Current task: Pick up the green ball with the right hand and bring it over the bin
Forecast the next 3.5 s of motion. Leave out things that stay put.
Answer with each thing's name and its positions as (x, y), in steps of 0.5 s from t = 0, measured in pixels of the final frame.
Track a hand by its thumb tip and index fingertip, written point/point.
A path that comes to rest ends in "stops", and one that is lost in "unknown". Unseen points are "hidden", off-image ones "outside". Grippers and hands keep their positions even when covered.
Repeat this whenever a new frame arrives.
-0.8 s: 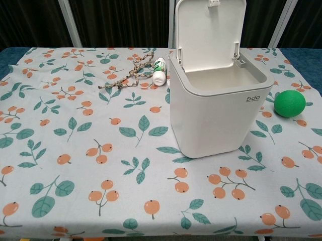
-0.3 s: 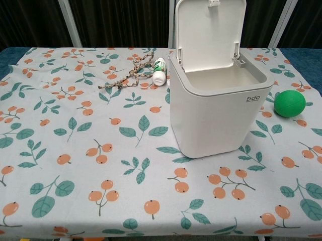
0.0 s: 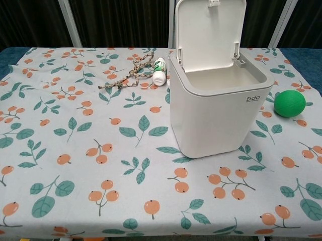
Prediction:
green ball: (290, 104) (290, 104) (290, 104) (291, 106) (297, 93) (320, 23) (262, 29) (218, 74)
right robot hand: outside (310, 114)/(287, 67) (302, 121)/(280, 78) (296, 123)/(277, 93) (300, 109)/(282, 85) (321, 47)/(306, 13) (262, 59)/(234, 16) (244, 71)/(219, 25)

